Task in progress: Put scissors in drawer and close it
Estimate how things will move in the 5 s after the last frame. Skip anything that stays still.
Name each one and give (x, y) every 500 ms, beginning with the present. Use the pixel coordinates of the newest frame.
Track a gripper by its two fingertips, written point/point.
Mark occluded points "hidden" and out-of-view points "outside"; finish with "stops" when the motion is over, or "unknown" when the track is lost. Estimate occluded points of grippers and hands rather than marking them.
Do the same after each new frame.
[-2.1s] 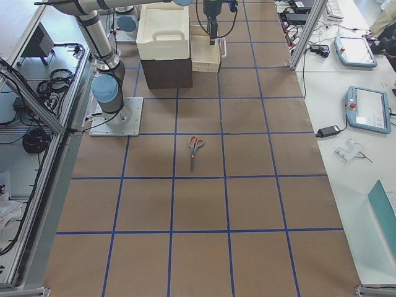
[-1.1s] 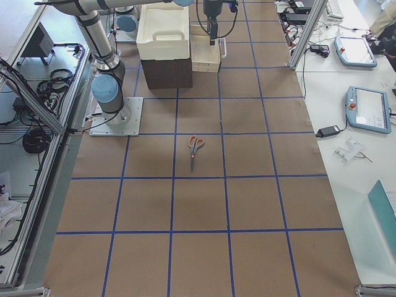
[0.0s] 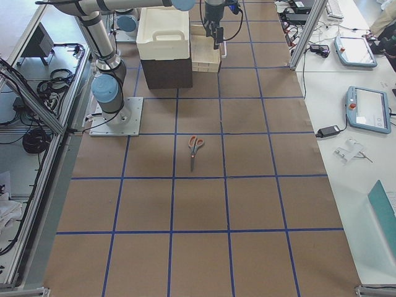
robot's right gripper: (209, 38)/(216, 49) (204, 52)/(216, 63) (194, 80)/(210, 92) (186, 119)/(203, 128) (180, 143)/(198, 148) (183, 151)/(201, 153) (183, 151)/(201, 153) (183, 151)/(199, 153) (185, 153)/(199, 154) (187, 152)/(199, 154) (189, 152)/(200, 153)

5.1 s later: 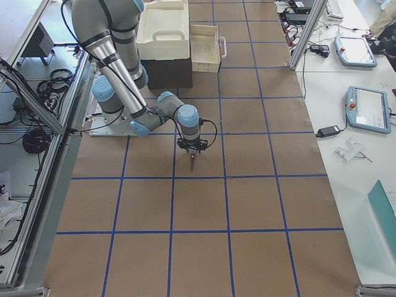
orange-handled scissors: (194, 150) (195, 150) (195, 150) (203, 140) (216, 121) (229, 101) (225, 71) (220, 45) (213, 34) (213, 35) (211, 39)
robot's right gripper: (189, 151)/(200, 152) (191, 151)/(200, 152) (193, 151)/(199, 152) (197, 149)/(203, 149) (214, 130)/(221, 130) (226, 100)/(233, 99) (225, 70)/(232, 69) (216, 47)/(223, 46) (209, 36)/(215, 35) (209, 38)/(214, 37) (208, 41)/(213, 41)

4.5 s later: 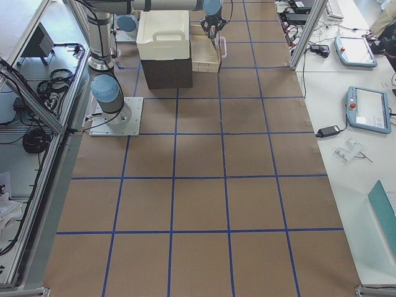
orange-handled scissors: (213, 35) (211, 39) (209, 43) (208, 44) (208, 44) (206, 46) stops
robot's right gripper: (209, 38)/(214, 37) (208, 41)/(213, 41) (205, 44)/(210, 44) (204, 44)/(209, 44) (203, 44)/(208, 44) (201, 44)/(209, 44) (198, 42)/(213, 42) (201, 36)/(217, 36) (205, 30)/(221, 32) (211, 25)/(225, 30) (214, 23)/(225, 32)

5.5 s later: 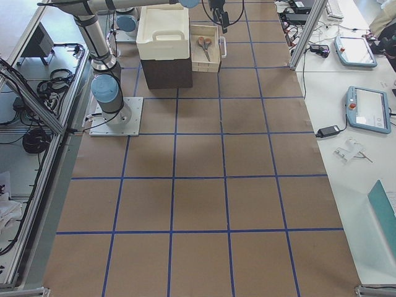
robot's left gripper: outside outside (226, 4)/(227, 12) (233, 21)/(234, 30) (232, 33)/(234, 42) (231, 38)/(233, 47) (228, 38)/(231, 47) (226, 38)/(229, 47) (224, 37)/(227, 47) (223, 36)/(226, 45) (221, 36)/(224, 45)
robot's right gripper: (217, 23)/(225, 33) (211, 24)/(215, 36) (202, 25)/(205, 37) (204, 31)/(205, 42) (204, 31)/(205, 43) (206, 30)/(207, 42) (206, 30)/(208, 42) (209, 31)/(210, 43) (215, 32)/(216, 44) stops

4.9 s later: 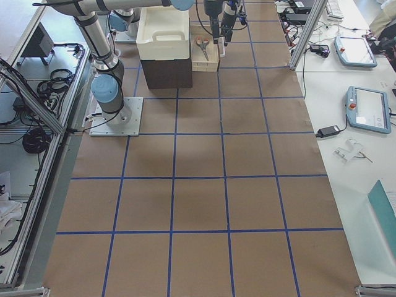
orange-handled scissors: (204, 46) (201, 46) (199, 46) (196, 46) (194, 45) (193, 45) (192, 45) (192, 45) (190, 45) (189, 45) hidden
wooden drawer with white handle: (204, 48) (201, 48) (199, 48) (196, 48) (194, 48) (193, 48) (192, 48) (192, 48) (190, 47) (188, 47) (186, 47)
robot's left gripper: (222, 36)/(225, 45) (219, 36)/(222, 45) (216, 35)/(219, 44) (213, 35)/(216, 45) (210, 36)/(213, 46) (214, 36)/(217, 46) (213, 38)/(216, 48) (209, 36)/(212, 46) (206, 36)/(209, 46) (204, 35)/(207, 46) (201, 35)/(204, 46)

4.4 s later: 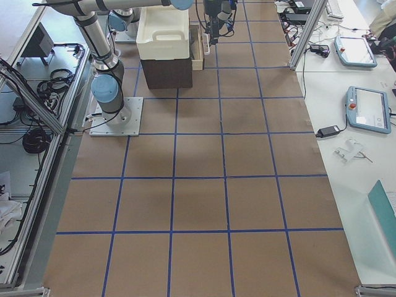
wooden drawer with white handle: (189, 47) (186, 47) (184, 47) (182, 47) (181, 47) (179, 47) stops
robot's left gripper: (204, 35)/(207, 46) (202, 35)/(204, 46) (199, 34)/(201, 45) (197, 34)/(200, 46) (195, 34)/(199, 46) (193, 32)/(196, 44) (194, 31)/(198, 42) (208, 29)/(213, 39) (225, 10)/(228, 18) outside/(229, 2) outside

